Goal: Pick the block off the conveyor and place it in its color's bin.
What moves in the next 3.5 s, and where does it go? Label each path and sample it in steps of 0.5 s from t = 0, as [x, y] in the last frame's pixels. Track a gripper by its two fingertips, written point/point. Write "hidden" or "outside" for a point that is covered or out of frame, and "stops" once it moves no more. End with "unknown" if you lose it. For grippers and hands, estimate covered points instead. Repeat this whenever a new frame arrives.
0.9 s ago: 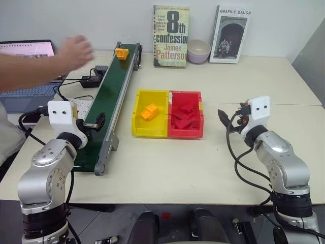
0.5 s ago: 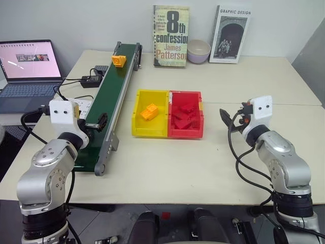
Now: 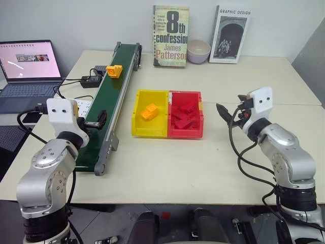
yellow-orange toy block: [114, 71] [110, 83] [104, 95] [98, 107] [97, 109] [117, 94] [151, 109] [152, 120]
left gripper: [74, 109]/[105, 111] [77, 103]/[106, 105] [82, 101]/[108, 102] [87, 105]/[105, 107] [92, 103]/[105, 104] [114, 87]/[126, 90] [149, 96]/[160, 102] [147, 88]/[165, 97]
right gripper: [216, 104]/[239, 95] [189, 118]/[202, 100] [176, 129]/[184, 106] [176, 130]/[184, 107] [177, 129]/[185, 106] [181, 126]/[192, 104] [185, 127]/[201, 108] [187, 127]/[203, 107]

